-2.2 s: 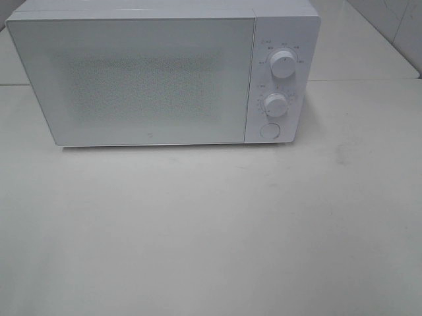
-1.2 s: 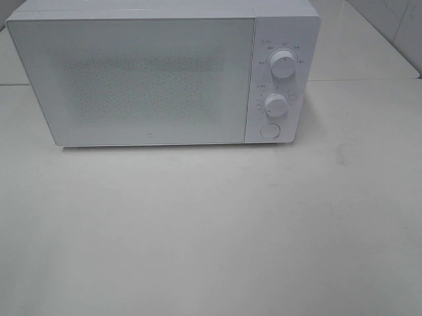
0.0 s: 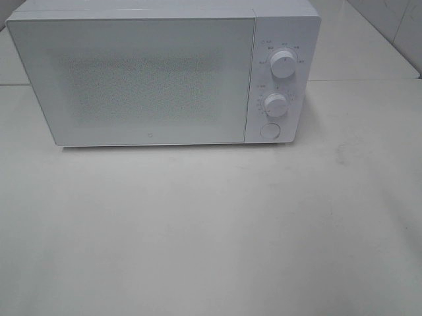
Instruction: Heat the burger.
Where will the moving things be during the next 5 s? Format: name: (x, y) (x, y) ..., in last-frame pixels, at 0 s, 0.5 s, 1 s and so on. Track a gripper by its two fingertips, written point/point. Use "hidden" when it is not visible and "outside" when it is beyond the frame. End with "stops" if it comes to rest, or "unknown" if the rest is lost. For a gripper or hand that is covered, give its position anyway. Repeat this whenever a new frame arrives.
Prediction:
black robot gripper: outside outside (392, 105)/(397, 103) (336, 143)/(342, 142) (289, 151)/(295, 150) (287, 147)/(292, 147) (297, 142)/(301, 140) (309, 147)/(311, 143) (312, 154)/(313, 149) (292, 148)/(293, 144) (277, 142)/(278, 138)

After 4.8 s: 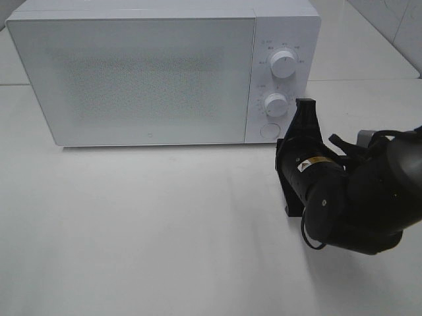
white microwave door: (140, 82) (140, 82) (140, 82) (140, 82) (140, 82) (131, 103) (103, 131) (94, 138) stops
black robot gripper: (280, 145)/(280, 140) (274, 138)/(275, 134) (269, 135)/(270, 131) (268, 133)/(269, 129) (268, 133)/(268, 129) (267, 132)/(268, 128) (267, 132)/(268, 128) (268, 132)/(268, 128) (266, 136)/(267, 133) (260, 146)/(262, 143) (248, 170)/(250, 165)

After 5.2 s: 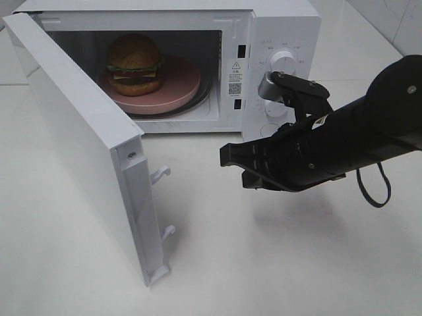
black robot gripper: (243, 179)/(245, 174) (269, 199)/(272, 194) (293, 202)/(297, 195) (297, 164)/(299, 152) (288, 157)/(286, 125) (252, 147)/(251, 116) (217, 138)/(216, 108) (189, 131)/(189, 102) (173, 129)/(174, 100) (167, 124)/(169, 96) (166, 119)/(168, 93)

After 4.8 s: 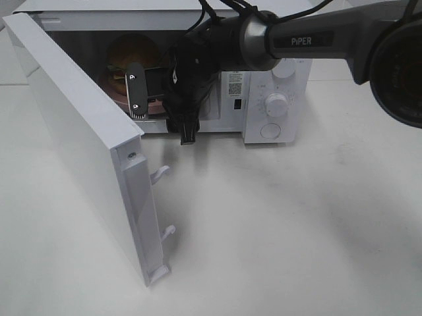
pink plate: (149, 85) (149, 85) (149, 85) (151, 86) (150, 90) (146, 93) (150, 96) (158, 98) (175, 111) (207, 126) (239, 142)
burger: (134, 65) (134, 65) (134, 65) (137, 66) (135, 71) (128, 76) (130, 80) (138, 83) (153, 94) (184, 105) (215, 116)
black robot gripper: (168, 120)/(169, 93) (164, 118)/(165, 92) (161, 114)/(162, 97) (162, 112)/(163, 104) (165, 117)/(165, 111) (168, 122)/(167, 115) (175, 125)/(174, 119) (185, 128)/(184, 122) (205, 145)/(203, 138) (238, 167)/(236, 158) (271, 191)/(267, 181)

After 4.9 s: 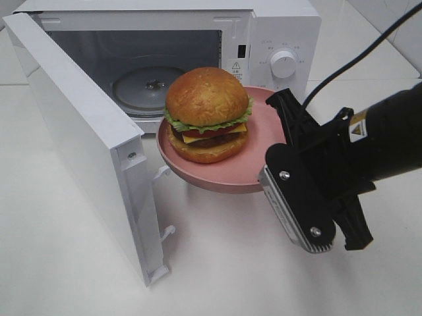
pink plate: (231, 139) (272, 153) (328, 162) (383, 182) (415, 180) hidden hidden hidden hidden hidden hidden
burger: (208, 115) (245, 121) (300, 124) (355, 141) (401, 139) hidden hidden hidden hidden hidden hidden
black robot gripper: (263, 186)/(259, 176) (304, 215)/(298, 201) (362, 234)/(355, 217) outside outside outside outside outside outside (421, 227)/(421, 214) (421, 226)/(421, 213)

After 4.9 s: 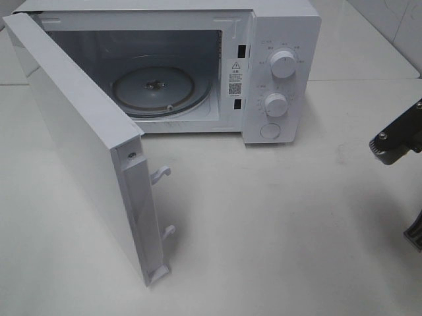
black robot gripper: (421, 225)/(421, 212) (421, 231)/(421, 218) (421, 238)/(420, 226) (416, 253)/(416, 242) (414, 260)/(415, 250) (407, 267)/(397, 243) (400, 272)/(372, 230) (413, 276)/(386, 217) outside outside outside

